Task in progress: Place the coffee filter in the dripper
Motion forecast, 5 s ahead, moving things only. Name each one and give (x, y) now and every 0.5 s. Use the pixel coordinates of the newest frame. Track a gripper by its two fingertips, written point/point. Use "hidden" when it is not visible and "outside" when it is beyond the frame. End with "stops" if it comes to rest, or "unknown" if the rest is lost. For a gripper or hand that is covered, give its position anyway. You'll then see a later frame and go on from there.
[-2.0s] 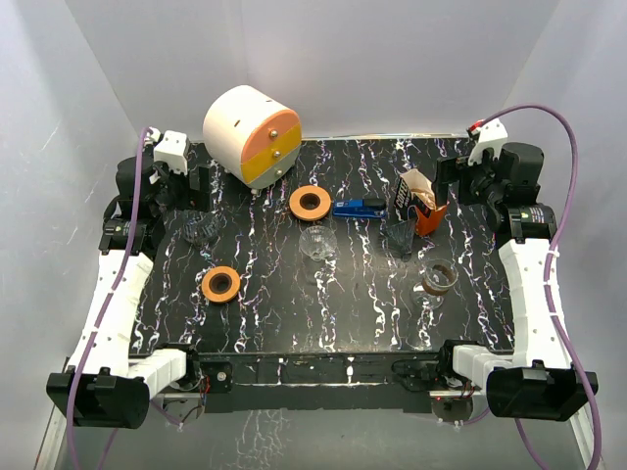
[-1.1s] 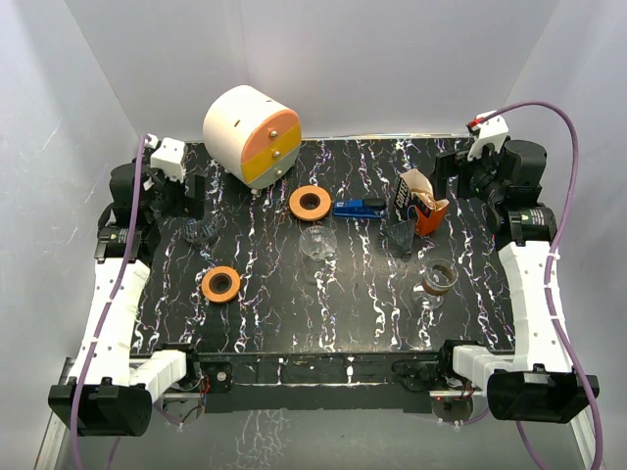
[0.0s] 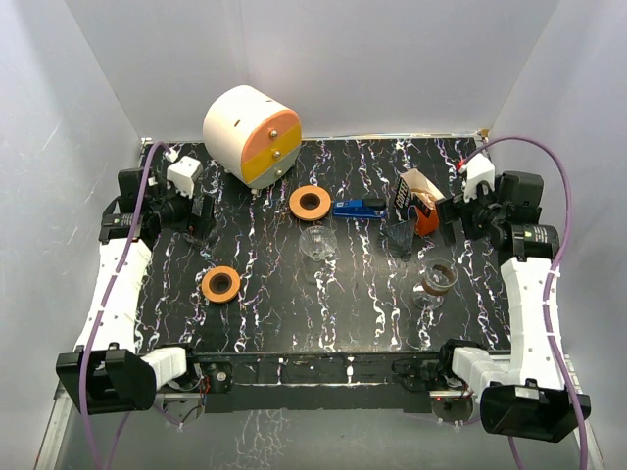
glass carafe with brown collar: (434, 284) (434, 284) (433, 284) (428, 287) (383, 277) (343, 284) (322, 296) stops
robot's left gripper: (184, 209)/(215, 222) (182, 210)/(213, 222) (182, 212)/(213, 224) (182, 213)/(212, 224) (184, 221)/(214, 232) (183, 233)/(212, 243) (184, 234)/(212, 244) (185, 232)/(213, 242) (189, 232)/(217, 243) (210, 261)/(230, 279) (216, 282)/(228, 299)
robot's right gripper: (439, 227)/(476, 212) (447, 272)/(470, 260) (446, 274)/(455, 270) (441, 272)/(443, 271) (396, 258)/(398, 256) (352, 263)/(353, 261) (324, 274)/(325, 272) (315, 278)/(321, 256) (342, 242)/(353, 220) (404, 235)/(426, 222) (412, 251)/(435, 241)

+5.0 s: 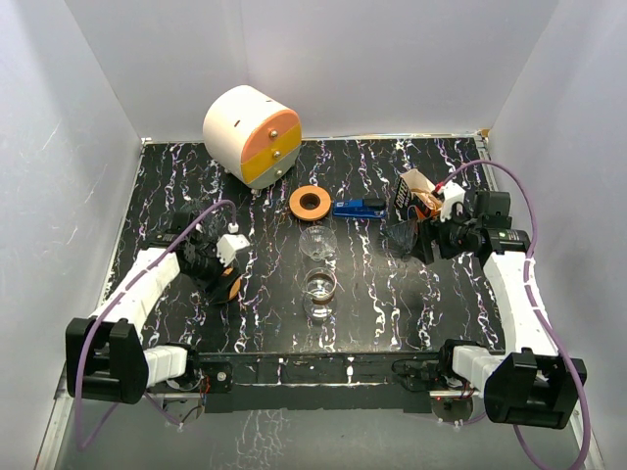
orange wooden ring holder: (220, 284) (220, 284) (220, 284) (223, 279) (264, 247) (300, 255) (314, 269) (318, 275) stops
robot's left gripper: (216, 282)/(228, 299) (223, 285)/(231, 300) (225, 292)/(230, 301) (228, 284)/(232, 292) (264, 248)/(266, 258) (305, 264)/(305, 274) (315, 283)/(314, 293) (317, 287)/(315, 298) (317, 286)/(315, 302) (324, 271)/(320, 302) (301, 221)/(310, 249)
robot's right gripper: (412, 251)/(435, 241) (417, 247)/(442, 238) (417, 248)/(443, 238) (417, 250)/(444, 240) (420, 248)/(447, 239) (426, 246)/(455, 239) (426, 250)/(455, 242) (426, 250)/(456, 242) (427, 249)/(456, 242) (426, 250)/(455, 243) (424, 245)/(450, 239)

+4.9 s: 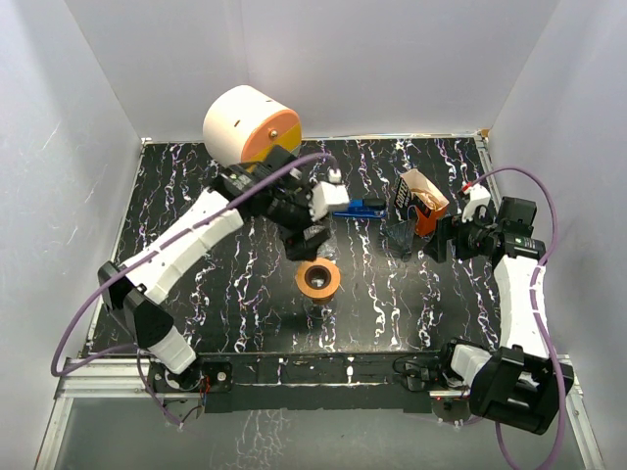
clear ribbed glass dripper: (317, 244) (317, 244) (317, 244) (317, 244) (317, 244) (317, 244) (317, 244) (317, 244) (318, 243) (320, 235) (328, 222)
robot's left gripper: (308, 230)/(316, 259) (250, 199)/(271, 218) (207, 213)/(233, 225) (184, 230)/(211, 238) (190, 236)/(212, 243) (198, 235)/(218, 242) (202, 235)/(221, 243) (202, 235)/(221, 243) (202, 235)/(222, 243) (202, 231)/(222, 242) (233, 215)/(246, 236)
robot's right gripper: (424, 247)/(452, 241) (420, 231)/(445, 225) (418, 230)/(442, 224) (419, 229)/(444, 222) (418, 234)/(443, 227) (393, 238)/(414, 227) (350, 220)/(365, 208) (324, 225)/(334, 218) (327, 236)/(332, 233) (327, 227)/(328, 226) (334, 203)/(335, 201)

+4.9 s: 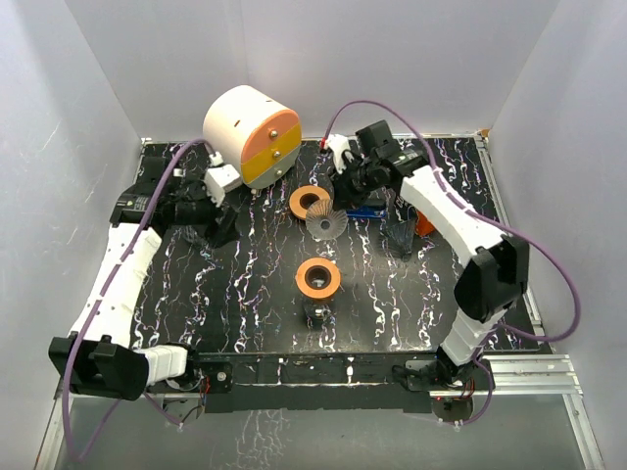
clear ribbed glass dripper: (326, 219) (334, 235) (334, 257) (325, 266) (322, 269) stops
robot's left gripper: (224, 215)/(239, 235) (262, 212)/(268, 237) (295, 231)/(292, 255) (296, 241)/(291, 263) (310, 266)/(301, 286) (312, 281)/(306, 293) stops
robot's right gripper: (333, 208)/(334, 207) (337, 220)/(338, 219) (333, 243)/(333, 242) (323, 257)/(323, 255) (322, 254)/(322, 253) stops

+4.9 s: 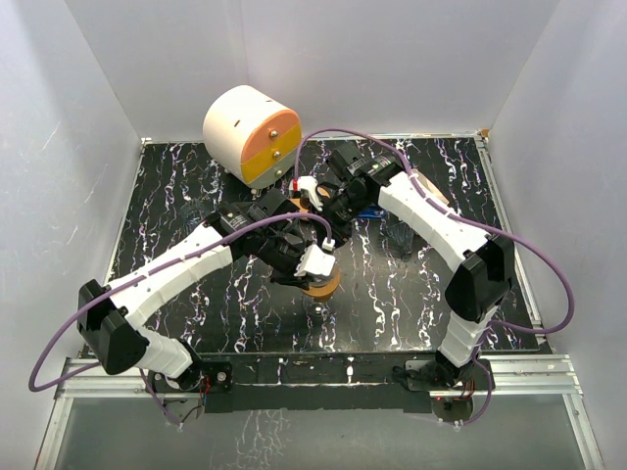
robot's left gripper: (310, 283)/(308, 288) (310, 285)/(308, 290) (311, 286)/(309, 291) (311, 287)/(309, 292) (312, 287)/(310, 292) (313, 285)/(311, 290) (312, 283)/(310, 289) (310, 280)/(304, 298) (308, 275)/(299, 302) (307, 257)/(299, 287) (272, 217)/(277, 246)
robot's right gripper: (318, 255)/(318, 253) (318, 256)/(318, 253) (318, 257)/(318, 254) (317, 257)/(318, 255) (318, 257)/(318, 254) (320, 260)/(320, 256) (321, 260)/(322, 254) (320, 261)/(321, 252) (320, 258)/(322, 244) (322, 241)/(325, 226) (353, 209)/(360, 191)

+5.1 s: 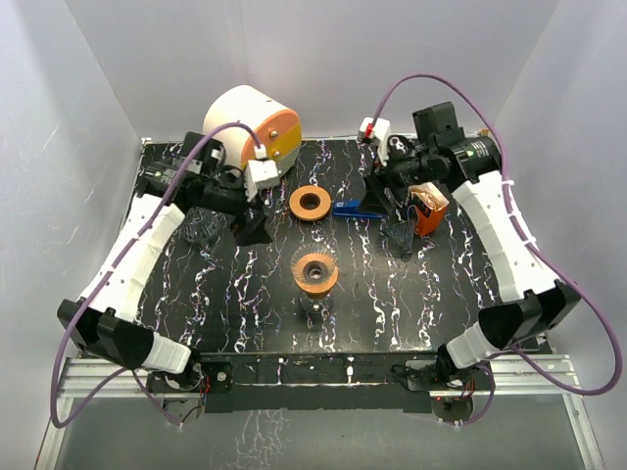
robot's left gripper: (265, 211)/(273, 240) (197, 196)/(225, 211) (176, 203)/(205, 211) (182, 209)/(206, 216) (187, 213)/(210, 220) stops
robot's right gripper: (356, 209)/(365, 190) (386, 216)/(404, 196) (415, 232)/(444, 214) (421, 228)/(445, 217) (429, 196)/(441, 193) (424, 197)/(433, 195) (425, 194)/(432, 192) (424, 196)/(430, 194) (426, 196)/(429, 195) (427, 195)/(429, 195) (431, 186)/(433, 186)

